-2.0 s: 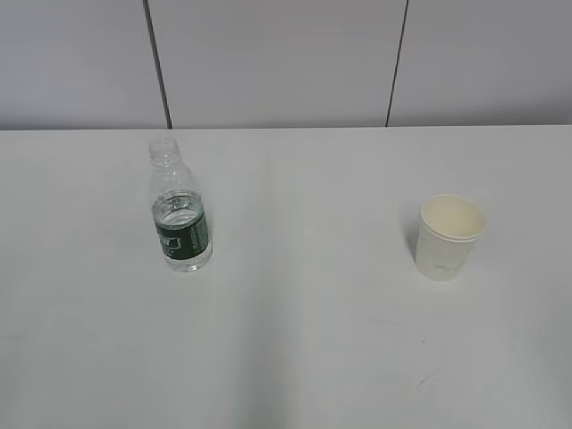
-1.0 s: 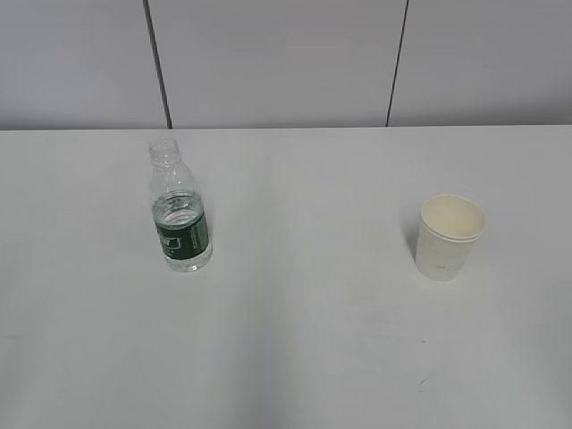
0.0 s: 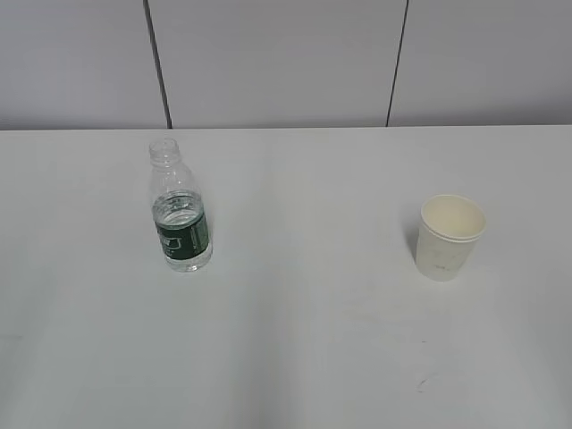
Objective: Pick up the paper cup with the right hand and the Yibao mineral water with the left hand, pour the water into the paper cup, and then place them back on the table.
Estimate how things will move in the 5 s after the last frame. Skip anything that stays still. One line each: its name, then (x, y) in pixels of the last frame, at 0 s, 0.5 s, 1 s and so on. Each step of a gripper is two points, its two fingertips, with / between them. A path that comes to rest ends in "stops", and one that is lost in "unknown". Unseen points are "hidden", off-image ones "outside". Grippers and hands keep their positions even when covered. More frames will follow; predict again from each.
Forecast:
robot's left gripper: outside outside outside (17, 207)/(69, 216) (84, 261)/(126, 278) (102, 270)/(143, 288) (131, 250)/(174, 273) (154, 232)/(195, 254) (169, 218)/(209, 238) (173, 218)/(210, 235) (179, 223)/(214, 240)
robot's right gripper: outside outside outside (521, 243)/outside (469, 305)/(513, 287) (464, 325)/(513, 307) (446, 292)/(493, 274) (433, 279)/(478, 263) (427, 261)/(471, 246) (422, 261)/(465, 246) (421, 263)/(463, 248)

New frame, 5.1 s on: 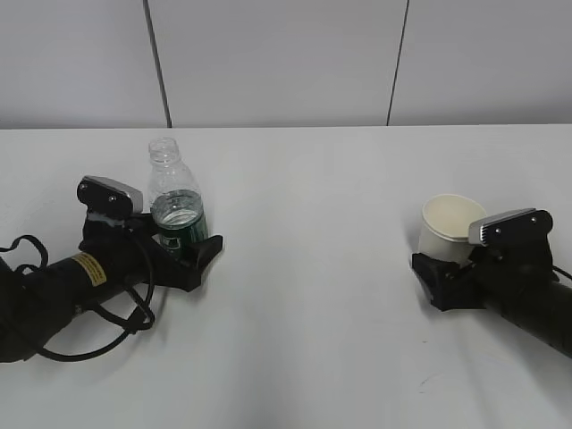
clear water bottle with green label: (180, 211) (180, 211) (178, 210) (176, 199) (175, 178) (176, 165) (185, 176) (184, 181) (181, 183) (182, 185) (186, 186)
white paper cup: (449, 237) (450, 235) (449, 234) (443, 231) (433, 225) (414, 219) (349, 224) (300, 234) (278, 247) (264, 257) (249, 264)
robot's left gripper: (179, 223)/(214, 240) (179, 224)/(213, 239) (182, 225)/(211, 238) (185, 226)/(208, 237) (189, 220)/(210, 232) (190, 181)/(212, 196) (193, 186)/(213, 207) (180, 167)/(200, 192) (179, 163)/(197, 191) stops
robot's right gripper: (422, 262)/(464, 248) (422, 256)/(462, 242) (425, 255)/(459, 243) (423, 256)/(456, 244) (407, 264)/(437, 247) (386, 243)/(415, 224) (323, 252)/(348, 228) (267, 267)/(287, 236) (259, 284)/(277, 251) (249, 299)/(263, 263) (238, 302)/(252, 265)

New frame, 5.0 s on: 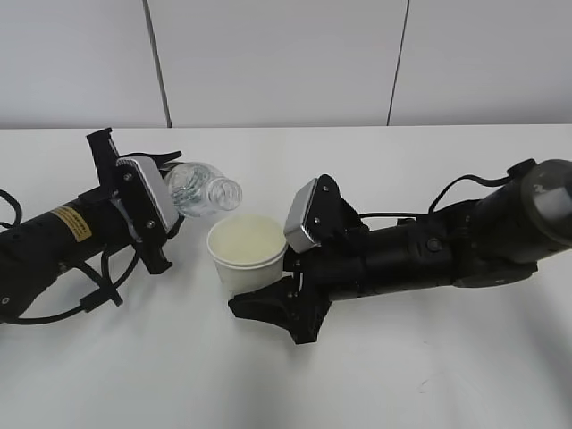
clear water bottle with green label: (186, 188) (185, 173) (189, 179) (191, 182) stops
white paper cup: (249, 263) (248, 274) (247, 277) (247, 278) (247, 281) (248, 288) (249, 292) (250, 295) stops
robot's left gripper: (181, 161)/(194, 191) (177, 139)/(190, 170) (178, 139)/(189, 170) (181, 140)/(188, 170) (183, 140)/(188, 170) (183, 141)/(188, 170) (183, 141)/(188, 169) (183, 140)/(187, 169) (183, 140)/(187, 168) (183, 140)/(187, 168) (182, 132)/(186, 161)
robot's right gripper: (238, 303)/(252, 266) (239, 315)/(252, 278) (237, 319)/(249, 281) (237, 319)/(249, 281) (239, 324)/(249, 284) (241, 333)/(250, 292) (244, 337)/(252, 296) (246, 340)/(253, 298) (248, 341)/(255, 299) stops

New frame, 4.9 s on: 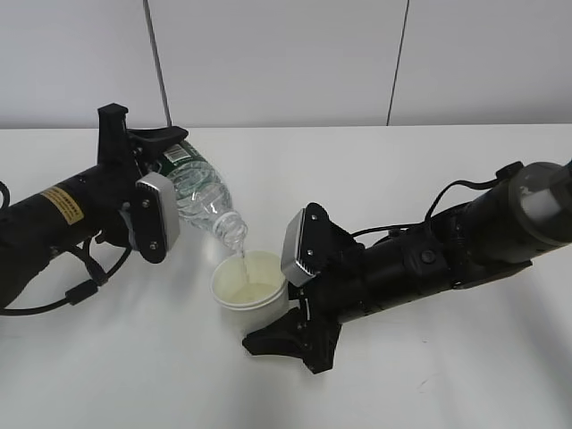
clear water bottle with green label: (193, 186) (193, 181) (191, 177) (178, 158) (153, 142) (170, 194) (186, 213) (197, 207) (199, 204) (202, 203) (206, 202)
white paper cup: (253, 298) (254, 300) (253, 300) (248, 283) (259, 258) (312, 221) (358, 212) (370, 217) (371, 225) stops
robot's left gripper: (183, 137)/(187, 166) (181, 130)/(186, 159) (181, 130)/(186, 159) (172, 132)/(189, 162) (158, 146)/(183, 158) (176, 202)/(197, 216) (197, 224)/(216, 240) (209, 222)/(228, 237) (211, 220)/(229, 234) (206, 213)/(235, 235) (203, 215)/(233, 238)
robot's right gripper: (251, 341)/(259, 300) (252, 345)/(260, 303) (251, 345)/(259, 303) (239, 325)/(248, 284) (238, 288)/(254, 253) (289, 244)/(308, 219) (341, 241)/(364, 219) (348, 235)/(374, 217) (349, 246)/(375, 228) (344, 249)/(376, 225) (347, 256)/(380, 232)

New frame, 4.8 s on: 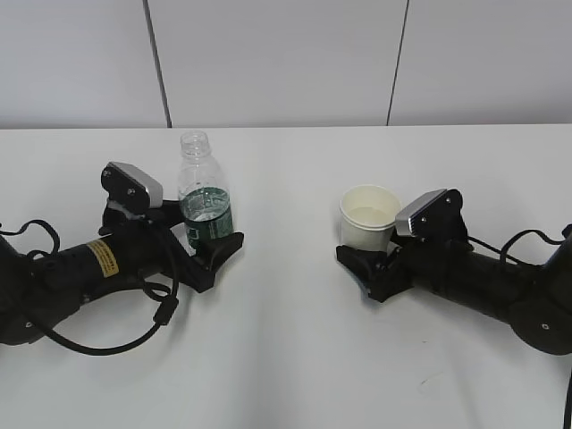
robot's left gripper: (206, 212)/(235, 235) (181, 217)/(212, 239) (119, 223)/(156, 237) (59, 221)/(100, 228) (22, 192)/(66, 199) outside/(29, 180) outside/(1, 210) outside/(6, 225) outside outside outside
robot's right gripper: (345, 252)/(377, 228) (362, 275)/(397, 253) (424, 268)/(470, 260) (458, 257)/(506, 254) (471, 249)/(521, 249) (494, 270)/(546, 270) (529, 249)/outside (541, 238)/outside outside outside outside

